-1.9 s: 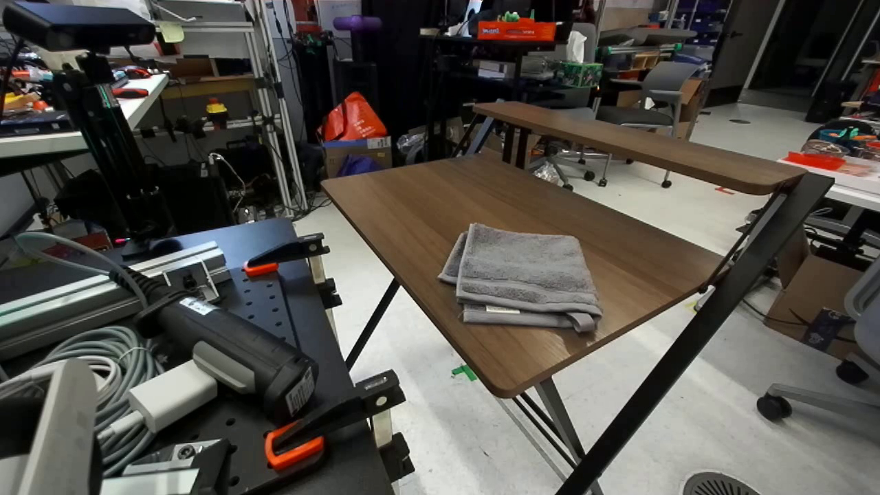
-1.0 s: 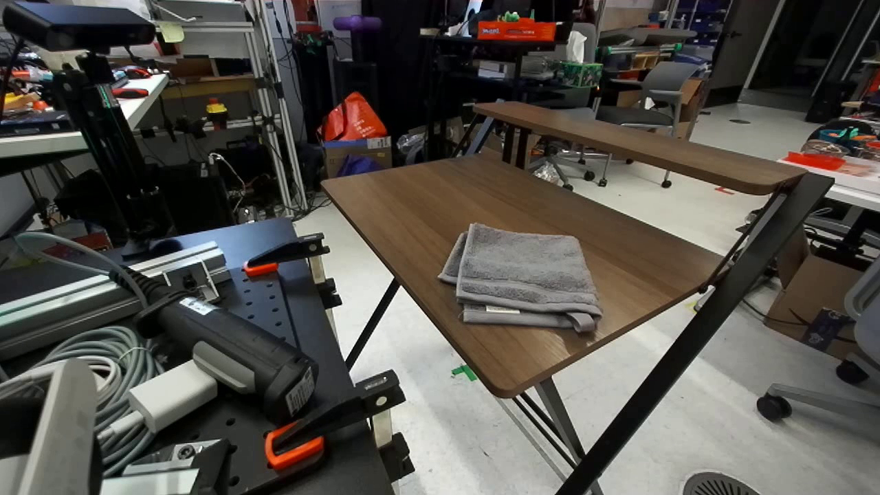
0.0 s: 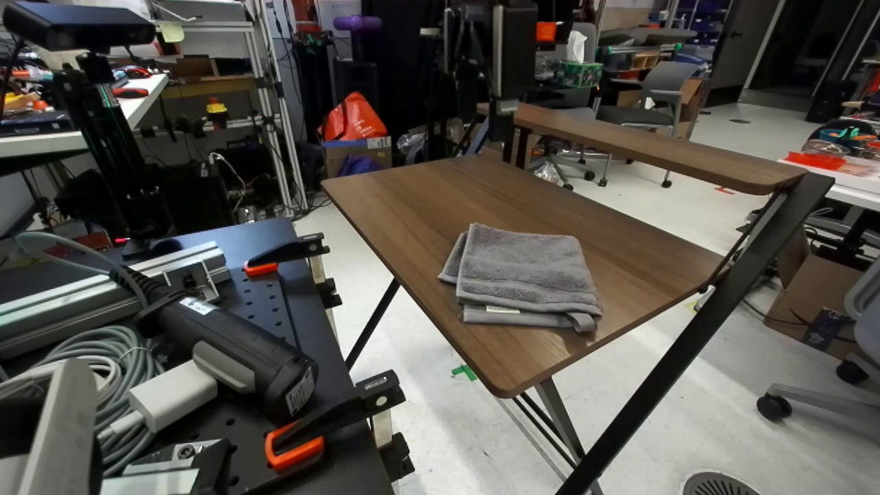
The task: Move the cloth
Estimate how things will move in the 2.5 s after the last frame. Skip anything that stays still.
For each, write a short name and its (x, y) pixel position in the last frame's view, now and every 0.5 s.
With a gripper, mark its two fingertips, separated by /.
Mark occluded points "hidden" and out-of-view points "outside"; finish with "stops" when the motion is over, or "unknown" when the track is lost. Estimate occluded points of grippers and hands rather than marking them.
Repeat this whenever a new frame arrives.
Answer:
folded gray towel: (523, 276) (523, 276) (523, 276) (512, 263) (484, 228) (473, 215)
robot gripper: (466, 121)/(499, 139) (492, 188)/(520, 220) (498, 238)/(520, 274) (485, 237)/(506, 270) (458, 209)/(480, 231) (446, 196)/(469, 215)

